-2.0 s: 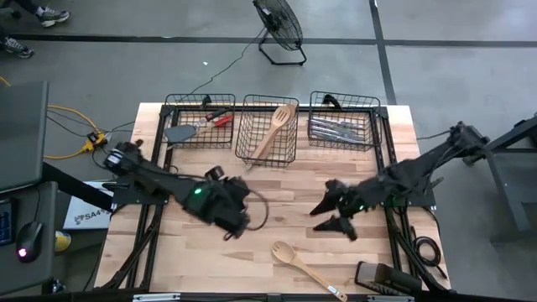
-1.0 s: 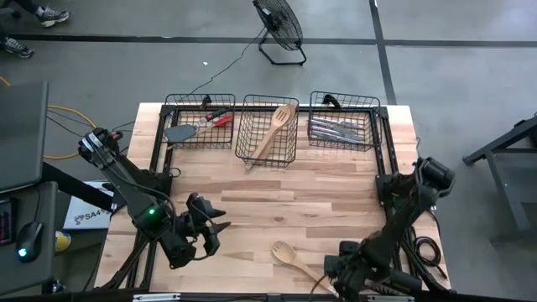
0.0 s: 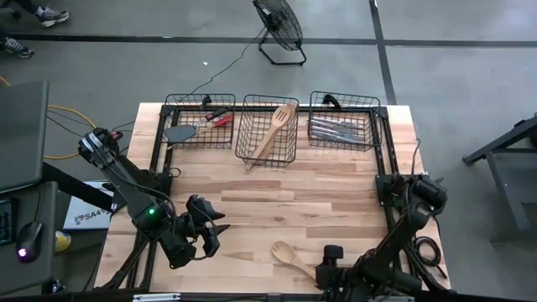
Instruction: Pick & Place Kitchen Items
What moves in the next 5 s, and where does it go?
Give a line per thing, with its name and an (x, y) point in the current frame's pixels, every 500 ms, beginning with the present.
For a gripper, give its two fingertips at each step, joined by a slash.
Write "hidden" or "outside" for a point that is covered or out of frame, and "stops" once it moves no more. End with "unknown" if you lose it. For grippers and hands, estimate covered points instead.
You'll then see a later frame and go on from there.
wooden slotted spoon: (306, 268) (306, 268) (306, 266) (306, 262) (303, 237) (296, 189) (289, 137) (282, 99) (280, 85) (275, 84) (272, 85)
robot's left gripper: (226, 215)/(230, 224) (225, 216)/(230, 225) (225, 215)/(230, 225) (225, 215)/(230, 225) (231, 203)/(237, 211) (231, 169)/(238, 176) (247, 136)/(254, 142) (267, 111)/(271, 117) (271, 97)/(271, 103) (274, 88)/(274, 94) (275, 84)/(275, 90)
robot's right gripper: (316, 286)/(316, 270) (315, 277)/(316, 262) (317, 269)/(319, 261) (317, 264)/(317, 261) (311, 243)/(312, 240) (310, 202)/(311, 199) (305, 149)/(306, 145) (302, 115)/(303, 113) (295, 104)/(296, 102) (282, 97)/(283, 94) (278, 98)/(278, 96)

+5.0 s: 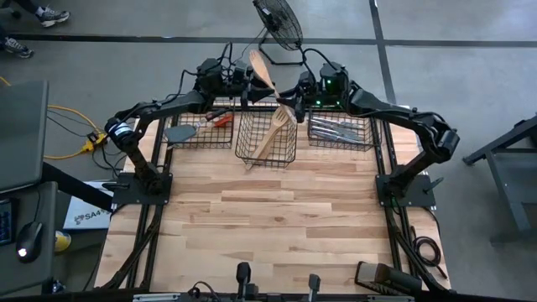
wooden slotted spoon: (272, 85) (271, 86) (270, 86) (267, 84) (264, 91) (262, 106) (260, 116) (260, 121) (265, 126) (271, 131) (271, 131)
robot's left gripper: (275, 84)/(275, 90) (276, 86)/(275, 89) (275, 84)/(275, 87) (275, 87)/(276, 89) (261, 95)/(263, 97) (264, 107)/(268, 109) (261, 113)/(264, 115) (260, 121)/(264, 123) (260, 121)/(264, 123) (260, 121)/(264, 123) (258, 109)/(259, 109)
robot's right gripper: (278, 98)/(278, 96) (276, 99)/(276, 97) (279, 103)/(281, 97) (299, 101)/(304, 94) (306, 95)/(313, 87) (313, 89)/(320, 84) (315, 92)/(322, 86) (315, 92)/(322, 86) (315, 93)/(322, 88) (315, 94)/(322, 89) (315, 98)/(320, 91)

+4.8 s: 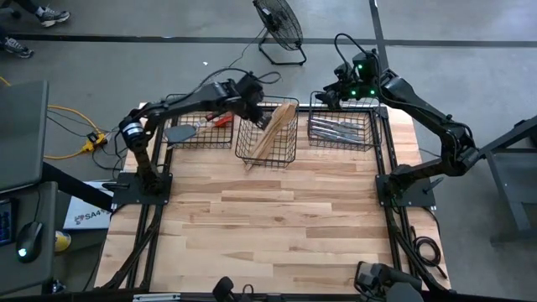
robot's left gripper: (261, 117)/(261, 117) (260, 100)/(261, 100) (241, 110)/(241, 110) (223, 121)/(223, 121) (202, 125)/(202, 125) (203, 135)/(204, 135) (208, 142)/(208, 143) (213, 155)/(213, 155) stops
robot's right gripper: (316, 95)/(322, 90) (317, 104)/(319, 95) (319, 115)/(319, 108) (320, 139)/(320, 132) (349, 151)/(346, 142) (347, 154)/(344, 145) (342, 158)/(340, 150) stops

